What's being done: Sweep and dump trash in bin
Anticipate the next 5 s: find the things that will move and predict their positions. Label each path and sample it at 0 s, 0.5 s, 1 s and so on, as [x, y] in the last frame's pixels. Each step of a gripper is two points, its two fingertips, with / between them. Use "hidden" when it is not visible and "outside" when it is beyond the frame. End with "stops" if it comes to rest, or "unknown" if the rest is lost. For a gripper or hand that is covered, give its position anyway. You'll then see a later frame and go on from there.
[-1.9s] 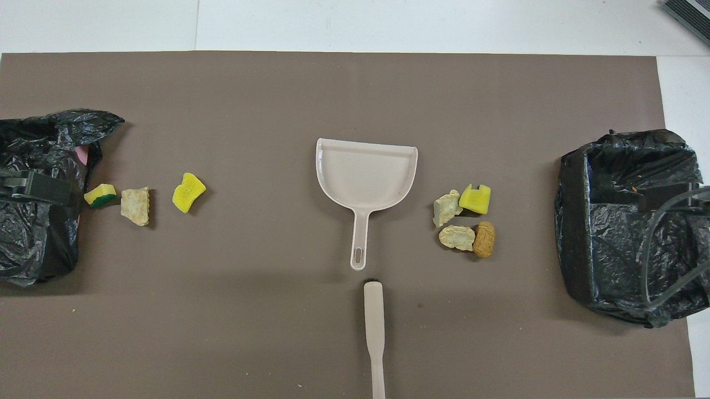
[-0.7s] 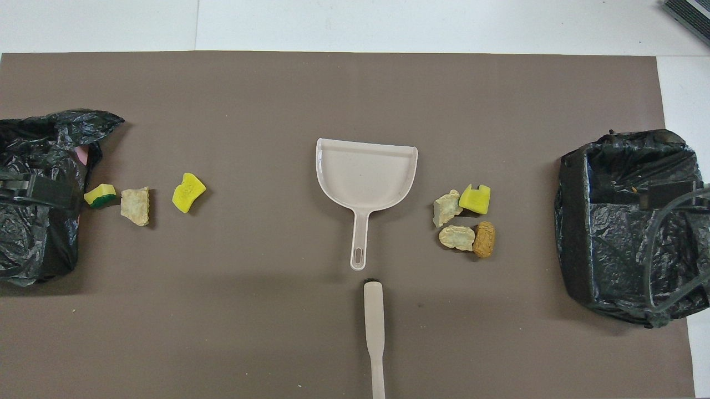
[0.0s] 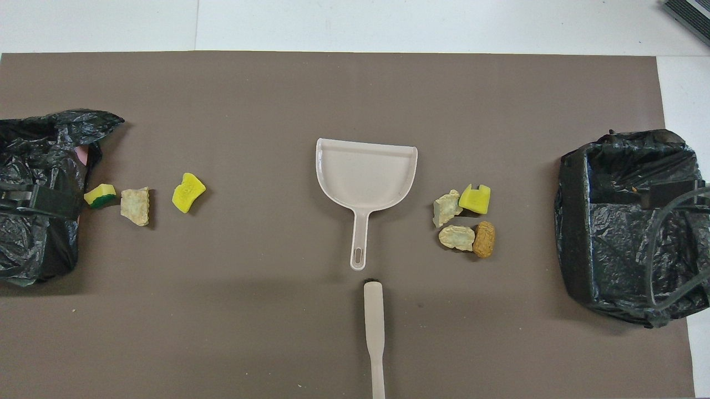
beige hand brush: [376, 348] [376, 348] [376, 348] [376, 348] [376, 348] [376, 348] [376, 348] [376, 348] [370, 343] [317, 312] [254, 274]
robot's left gripper: [70, 211]/[6, 208] [95, 222]/[36, 218] [180, 239]/[130, 227] [251, 271]/[204, 257] [319, 317]/[271, 305] [383, 345]/[338, 336] [400, 372]/[357, 364] [401, 380]/[361, 377] [381, 375]/[369, 374] [342, 351]/[330, 353] [278, 300]/[265, 304]
robot's right gripper: outside/[649, 201] outside/[650, 201] outside/[650, 201] outside/[646, 201] outside/[651, 202] outside/[650, 204] outside/[649, 204] outside/[649, 204] outside/[649, 204] outside/[649, 205] [662, 215]/[598, 209]

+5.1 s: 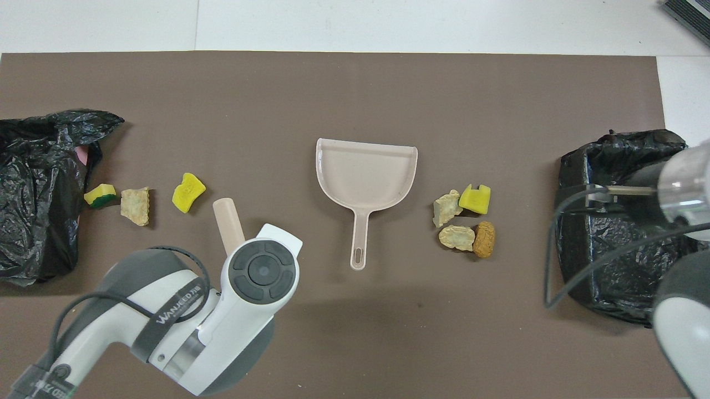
beige dustpan: [365, 184] [365, 184] [365, 184] [365, 184] [368, 181] [378, 171] [391, 203] [377, 238] [348, 238] [340, 237] [337, 239]
beige hand brush: [241, 266] [151, 236] [85, 228] [79, 226] [99, 224] [149, 226] [138, 218] [120, 218] [161, 223] [204, 225] [247, 238]
small yellow-green sponge piece: [101, 195] [101, 195] hidden [102, 195] [114, 194] [152, 192] [169, 199] [167, 207] [190, 206] [230, 207] [264, 219]
squarish bread chunk: [135, 205] hidden [135, 205] [135, 205] [146, 206] [186, 212] [202, 213] [200, 213] [217, 215] [247, 219] [282, 233]
curved yellow-green sponge piece: [189, 192] [189, 192] [189, 192] [189, 192] [194, 191] [215, 189] [225, 188] [225, 188] [226, 188] [247, 179] [288, 187]
robot's left gripper: [263, 293]/[250, 297] [174, 262]/[161, 267] [91, 254]/[76, 255] [85, 252]/[70, 253] [113, 256]/[99, 254] [175, 255]/[163, 253] [140, 236]/[126, 236] [118, 244]/[105, 245] [164, 248]/[153, 247] [202, 250]/[192, 248] [245, 261]/[234, 259]
robot's right gripper: [626, 212]/[563, 206] [468, 205]/[418, 196] [386, 226]/[344, 217] [378, 239]/[337, 231] [368, 243]/[354, 240] [420, 225]/[405, 231] [491, 245]/[484, 260] [445, 249]/[441, 265] [415, 258]/[409, 272] [402, 260]/[395, 273] [400, 263]/[394, 276]

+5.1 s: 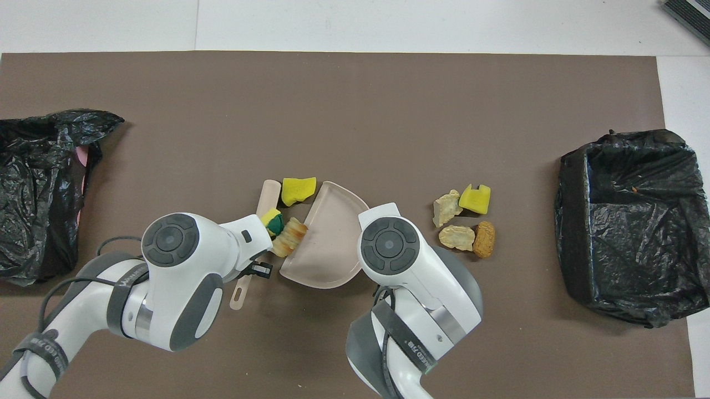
beige dustpan: [336, 239] [336, 239] [336, 239] [338, 234] [341, 236] [342, 241] [342, 242] [342, 242] [345, 241] [387, 229] [494, 211]
beige hand brush: [256, 241] [308, 271] [270, 253] [252, 236] [253, 225] [266, 234] [288, 253] [306, 262] [280, 249] [266, 261] [278, 287]
small yellow-green sponge piece: [271, 222] [337, 247] [334, 246] [335, 241] [338, 243] [340, 248] [341, 248] [343, 249] [342, 245] [372, 229] [466, 202]
squarish bread chunk: [290, 237] [340, 267] [336, 269] [338, 264] [341, 268] [343, 273] [344, 273] [345, 273] [347, 272] [381, 259] [474, 234]
curved yellow-green sponge piece: [297, 190] [336, 199] [315, 190] [306, 185] [309, 186] [316, 192] [328, 199] [346, 215] [347, 214] [381, 198] [482, 174]
robot's left gripper: [255, 266]/[245, 263] [303, 296]/[293, 292] [273, 281]/[262, 278] [250, 267]/[239, 265] [257, 249]/[247, 247] [278, 254]/[268, 250] [276, 278]/[268, 271] [299, 290]/[289, 283] [278, 279]/[266, 274] [273, 288]/[260, 289] [290, 313]/[277, 315]
robot's right gripper: [400, 263]/[394, 276] [400, 262]/[394, 276] [400, 262]/[394, 276] [404, 258]/[397, 272] [409, 263]/[403, 276] [409, 263]/[403, 277] [409, 263]/[403, 277] [409, 263]/[403, 277] [409, 262]/[403, 276] [454, 252]/[448, 267] [586, 234]/[581, 251]

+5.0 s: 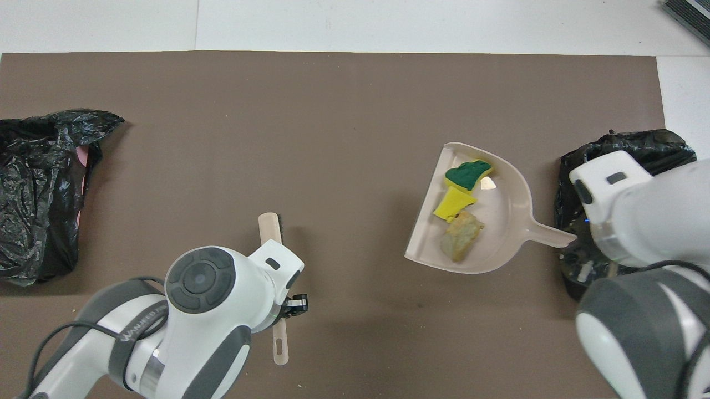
beige dustpan: [480, 212] [662, 203] [704, 237] [694, 244] [695, 249] [703, 265] [696, 260] [693, 260] [671, 261] [636, 262] [564, 230]
beige hand brush: [275, 285] [318, 319] stops
small yellow-green sponge piece: [454, 203] [621, 187] [663, 226] [629, 234] [629, 236] [643, 233] [643, 232] [643, 232] hidden hidden hidden
squarish bread chunk: [461, 235] [629, 222] [673, 256] [625, 264] [626, 264] [627, 264] [627, 264] [627, 264] hidden hidden hidden
curved yellow-green sponge piece: [468, 175] [649, 165] [686, 204] [661, 212] [658, 215] [676, 237] [661, 237] [663, 247] hidden hidden hidden
robot's left gripper: [285, 310]/[273, 312] [330, 344]/[318, 346] [332, 342]/[317, 344] [328, 296]/[287, 309] [283, 245]/[240, 257] [235, 215]/[187, 219] [180, 200]/[128, 200] [111, 198]/[56, 197] [102, 187]/[45, 185] stops
robot's right gripper: [572, 234]/[567, 251] outside outside outside outside outside outside outside outside outside [562, 253]/[544, 263]

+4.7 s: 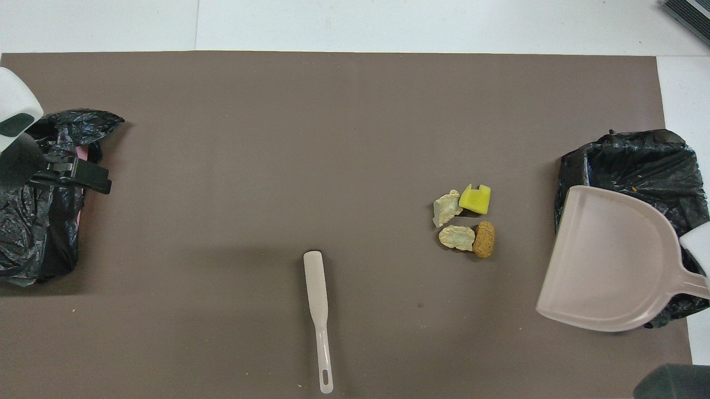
beige dustpan: [625, 263] [505, 199] [381, 156] [318, 142] [312, 141] [312, 141] [312, 141] [312, 141] [312, 141] [313, 139] [309, 130]
beige hand brush: [319, 318] [319, 318] [319, 318] [319, 318] [319, 318] [319, 318] [319, 318] [319, 318] [318, 317] [353, 299] [449, 255]
robot's left gripper: [106, 188]/[50, 185] [104, 188]/[48, 185] [106, 180]/[50, 177] [112, 175]/[55, 172] [129, 175]/[74, 170] [201, 178]/[150, 171] [280, 175]/[235, 173] [327, 186]/[284, 183] [340, 191]/[301, 189] [323, 184]/[309, 182] [311, 167]/[297, 166]
robot's right gripper: [643, 265]/[629, 281] [484, 237]/[466, 242] [349, 210]/[333, 211] [326, 195]/[312, 196] [333, 191]/[297, 193] [344, 272]/[298, 279] [349, 350]/[306, 361] [345, 358]/[308, 368] [331, 361]/[319, 364] [370, 342]/[357, 344] [469, 294]/[455, 294]

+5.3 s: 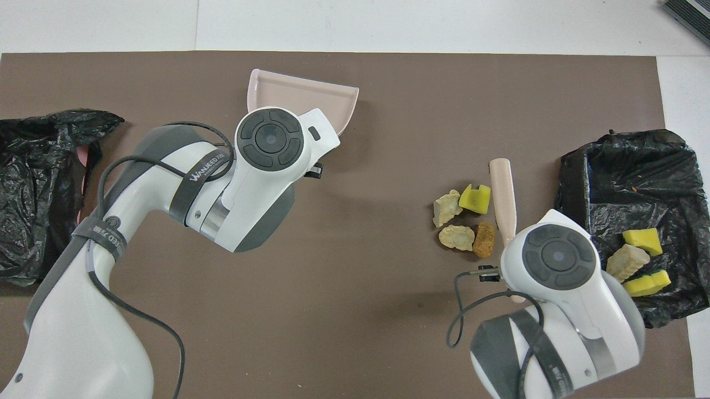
beige dustpan: [297, 122] [298, 137] [290, 158] [279, 186] [288, 222] [306, 234] [321, 229] [324, 219] [311, 206] [285, 193] [241, 173]
beige hand brush: [508, 229] [526, 235] [500, 247] [451, 256] [405, 263] [373, 269] [347, 281] [399, 265] [426, 253] [400, 261] [367, 300]
notched yellow-green sponge piece: [476, 199] [476, 199] [459, 201] [428, 205] [386, 210] [369, 205] [353, 197] [356, 201] [344, 202] [318, 191] [277, 172]
crusty bread chunk: [447, 207] [447, 207] [433, 208] [405, 209] [363, 213] [346, 208] [345, 193] [344, 184] [331, 174] [308, 161] [269, 139]
pale oval food piece: [457, 237] [457, 237] [440, 237] [407, 238] [365, 242] [336, 238] [319, 225] [320, 217] [306, 205] [281, 193] [238, 174]
brown nugget: [484, 239] [484, 239] [465, 242] [430, 246] [387, 251] [353, 254] [324, 255] [329, 246] [314, 234] [287, 222] [243, 205]
robot's left gripper: [295, 167]/[280, 164] [272, 178]/[260, 168] [233, 176]/[224, 164] [226, 210]/[222, 196] [234, 236]/[233, 221] [255, 247]/[255, 232] [270, 237]/[269, 223] [270, 233]/[268, 218] [259, 226]/[256, 212] [216, 205]/[215, 190] [157, 183]/[156, 167]
robot's right gripper: [519, 275]/[505, 275] [545, 285]/[532, 287] [494, 293]/[482, 295] [454, 302]/[442, 303] [404, 308]/[393, 308] [347, 329]/[335, 330] [370, 338]/[357, 340] [436, 326]/[424, 332] [454, 287]/[443, 293] [414, 308]/[402, 311] [369, 374]/[355, 375]

